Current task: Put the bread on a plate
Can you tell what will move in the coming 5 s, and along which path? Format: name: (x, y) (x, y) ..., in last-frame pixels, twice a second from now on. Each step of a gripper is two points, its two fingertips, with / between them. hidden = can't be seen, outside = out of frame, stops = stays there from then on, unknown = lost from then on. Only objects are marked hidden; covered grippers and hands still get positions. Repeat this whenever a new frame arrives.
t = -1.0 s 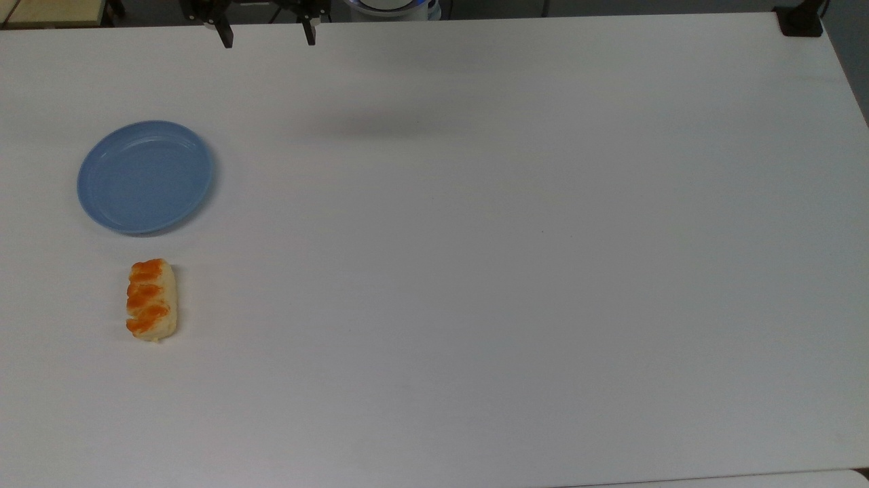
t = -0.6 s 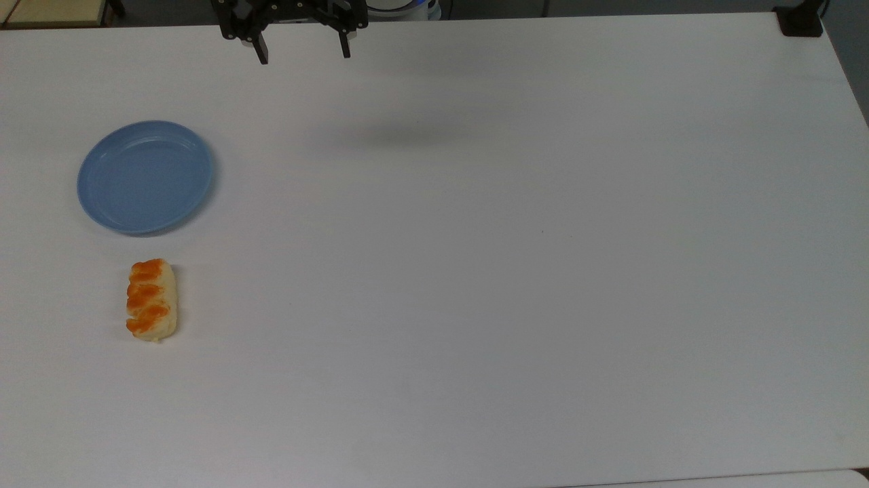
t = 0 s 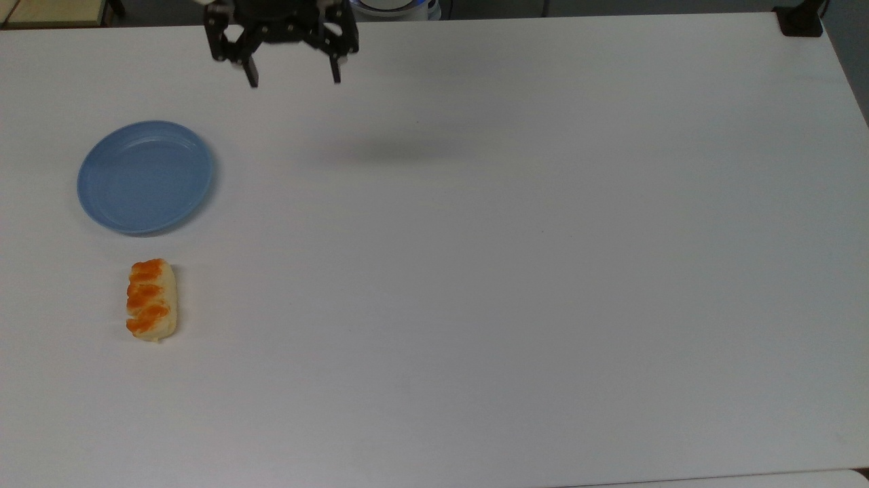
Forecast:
bread roll: (152, 300) (152, 300) (152, 300) (152, 300) (148, 306) (116, 275) (128, 186) (155, 164) stops
gripper: (256, 83)/(332, 79) (160, 194)/(231, 204) (109, 259)/(176, 275) (117, 281)/(179, 296) (132, 301)/(173, 310) (109, 272)/(139, 279) (117, 176)/(148, 177) (136, 152)/(171, 152) (111, 143)/(170, 145) (129, 118)/(198, 125) (234, 60)/(313, 60)

